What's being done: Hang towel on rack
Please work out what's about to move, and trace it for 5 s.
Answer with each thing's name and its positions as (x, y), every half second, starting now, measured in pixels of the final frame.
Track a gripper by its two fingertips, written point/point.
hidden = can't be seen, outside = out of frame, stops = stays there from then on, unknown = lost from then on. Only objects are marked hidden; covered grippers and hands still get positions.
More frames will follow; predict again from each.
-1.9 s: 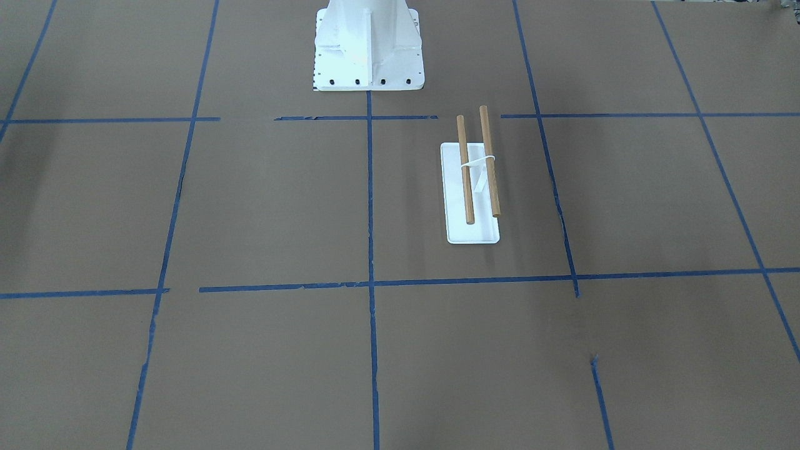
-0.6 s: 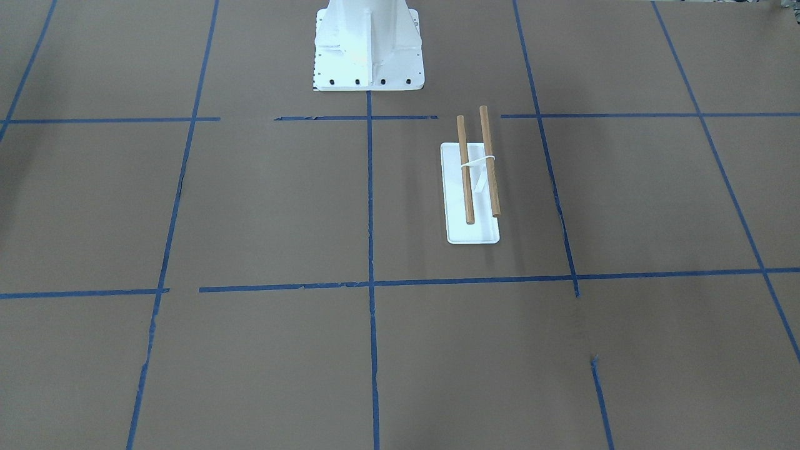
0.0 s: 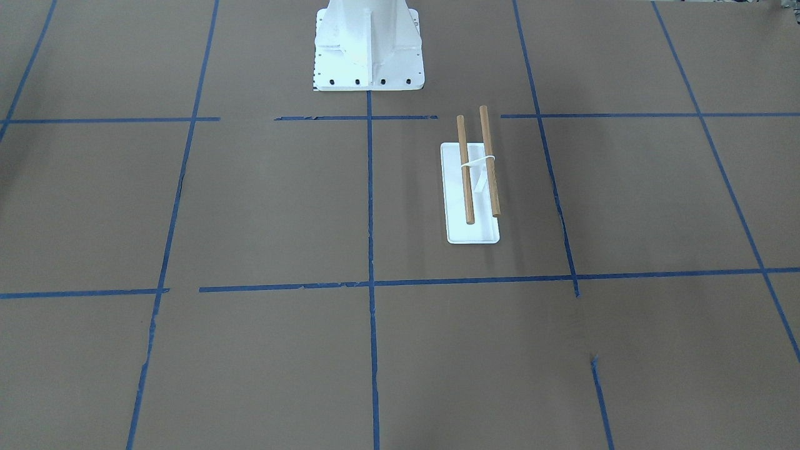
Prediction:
purple towel: hidden hidden hidden hidden (91, 248) (189, 238) (258, 222) (295, 201) (332, 179) (344, 172) (347, 174)
robot's left gripper: outside outside outside outside outside/(758, 205) (651, 223)/(600, 202) (503, 183)/(460, 179) (429, 184)/(392, 195) (401, 188)/(367, 202) (381, 179)/(351, 191) (362, 181)/(360, 182)
robot's right gripper: outside outside outside outside (60, 229)/(59, 231) (172, 214)/(171, 216) (247, 188)/(246, 189) (309, 150)/(308, 152) (331, 133)/(330, 135) stops

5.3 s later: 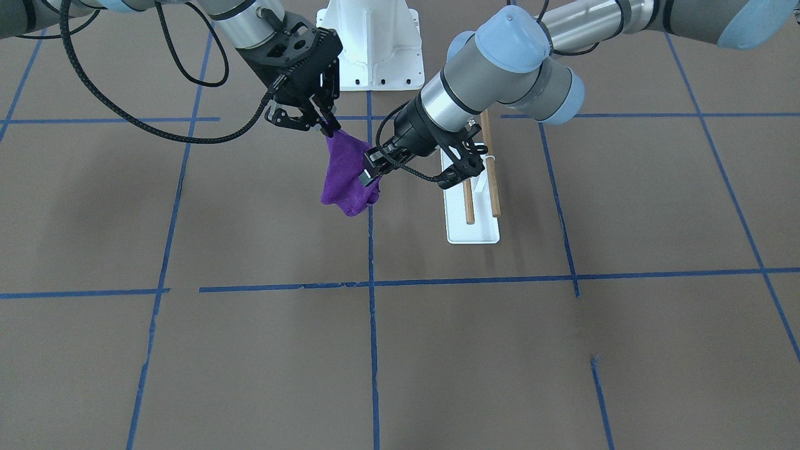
purple towel: (349, 175) (390, 174) (430, 174) (451, 176) (472, 179) (482, 181) stops
robot's left gripper: (364, 182)/(362, 182) (394, 178)/(392, 178) (453, 174)/(451, 174) (504, 180)/(502, 180) (513, 187)/(507, 187) (517, 191)/(504, 191) (546, 194)/(511, 191) (620, 212)/(578, 205) (725, 213)/(675, 202) outside/(786, 179) outside
robot's right gripper: (337, 129)/(331, 135) (317, 123)/(287, 153) (267, 155)/(224, 188) (199, 189)/(154, 222) (178, 195)/(132, 228) (177, 195)/(131, 228) (162, 198)/(114, 231) (82, 202)/(27, 233) outside outside outside

